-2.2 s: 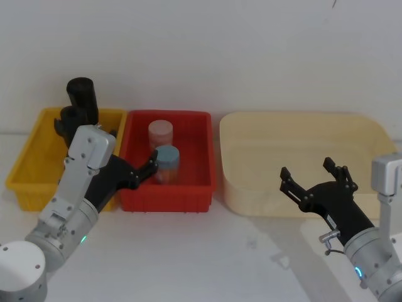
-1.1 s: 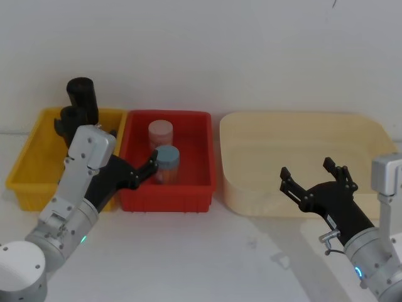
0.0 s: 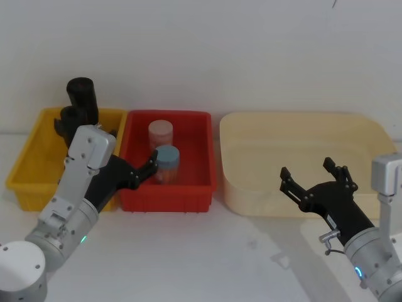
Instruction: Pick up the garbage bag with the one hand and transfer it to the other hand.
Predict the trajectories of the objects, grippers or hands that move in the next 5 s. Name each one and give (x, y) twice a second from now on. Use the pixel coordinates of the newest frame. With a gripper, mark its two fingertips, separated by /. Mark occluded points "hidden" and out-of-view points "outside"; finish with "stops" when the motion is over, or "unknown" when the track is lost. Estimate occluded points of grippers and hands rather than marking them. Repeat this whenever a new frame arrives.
robot's left gripper: (123, 132)/(162, 154) (123, 131)/(162, 153) (131, 124)/(169, 147) (116, 126)/(155, 151) (38, 124)/(83, 145) (4, 122)/(50, 141) (28, 127)/(69, 145) (38, 129)/(77, 144) (53, 124)/(90, 138) (65, 116)/(101, 128) (76, 112)/(112, 124)
robot's right gripper: (284, 168)/(325, 158) (284, 168)/(325, 158) (272, 159)/(312, 149) (256, 138)/(296, 126) (231, 126)/(269, 112) (212, 126)/(249, 110) (200, 128)/(237, 111) (195, 128)/(232, 110) (199, 128)/(235, 110) (198, 127)/(234, 109) (198, 133)/(233, 115)

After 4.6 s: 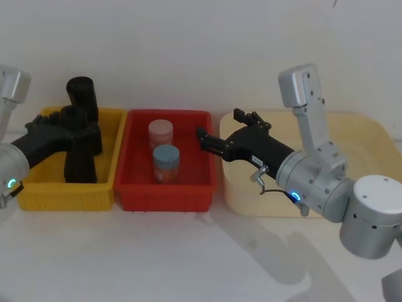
robot's left gripper: (68, 114)/(103, 126) (77, 111)/(113, 124) (80, 110)/(115, 123) (81, 110)/(116, 123) (81, 110)/(116, 123) (81, 110)/(116, 123) (81, 110)/(116, 123) (81, 110)/(116, 123) (81, 110)/(116, 123) (81, 110)/(116, 123) (87, 112)/(111, 120)
robot's right gripper: (198, 128)/(234, 110) (196, 135)/(231, 117) (173, 143)/(205, 122) (151, 148)/(181, 126) (146, 152)/(174, 131) (144, 154)/(172, 133) (148, 157)/(176, 137) (145, 160)/(173, 140) (146, 161)/(171, 143) (149, 158)/(167, 145) (149, 158)/(166, 145)

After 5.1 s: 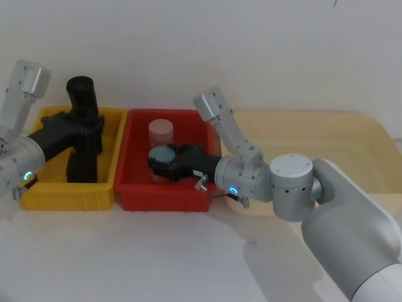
black garbage bag roll: (83, 147) (84, 147) (84, 147) (85, 140) (86, 130) (107, 86) (156, 72) (212, 67) (247, 69) (260, 72) (264, 73)
small jar with blue lid: (162, 165) (162, 165) (163, 164) (163, 158) (165, 147) (200, 115) (245, 107) (294, 106) (319, 112) (320, 158) (319, 170)
robot's left gripper: (89, 112)/(109, 120) (91, 113)/(106, 119) (92, 114)/(105, 119) (91, 111)/(104, 116) (91, 93)/(104, 98) (112, 46)/(125, 50) (162, 28)/(175, 34) (229, 29)/(240, 34) (267, 34)/(278, 40) (280, 37)/(291, 43) (283, 38)/(295, 44)
robot's right gripper: (149, 158)/(166, 146) (149, 158)/(167, 146) (149, 159)/(167, 146) (148, 154)/(166, 140) (151, 133)/(169, 119) (186, 98)/(206, 85) (239, 90)/(261, 79) (289, 90)/(312, 81) (311, 98)/(335, 90) (313, 104)/(349, 92) (300, 104)/(336, 88)

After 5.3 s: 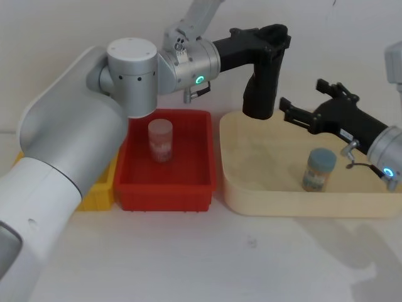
black garbage bag roll: (265, 73) (265, 73) (265, 73) (265, 73) (265, 73) (266, 72) (266, 71) (266, 70) (266, 70) (283, 53) (317, 33)
robot's left gripper: (284, 38)/(295, 45) (285, 38)/(296, 45) (285, 38)/(296, 45) (285, 38)/(296, 45) (285, 38)/(296, 45) (285, 38)/(296, 45) (285, 38)/(296, 45) (282, 36)/(300, 46) (275, 32)/(307, 51) stops
robot's right gripper: (282, 99)/(317, 80) (261, 89)/(297, 68) (257, 82)/(293, 63) (251, 77)/(287, 59) (247, 70)/(282, 55) (248, 66)/(276, 54) (251, 63)/(272, 55) (251, 63)/(272, 55) (252, 63)/(272, 54) (269, 43)/(290, 34) (304, 26)/(326, 17)

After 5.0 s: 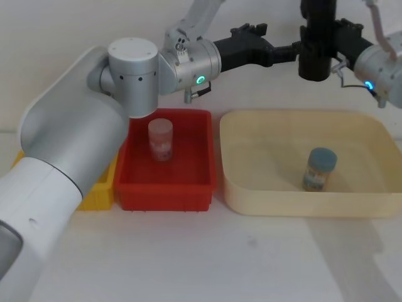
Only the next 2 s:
black garbage bag roll: (317, 33) (319, 44) (295, 119) (274, 169) (262, 176)
robot's right gripper: (304, 26)/(326, 17) (305, 35)/(326, 24) (284, 59)/(311, 42) (276, 69)/(309, 48) (275, 71)/(307, 50)

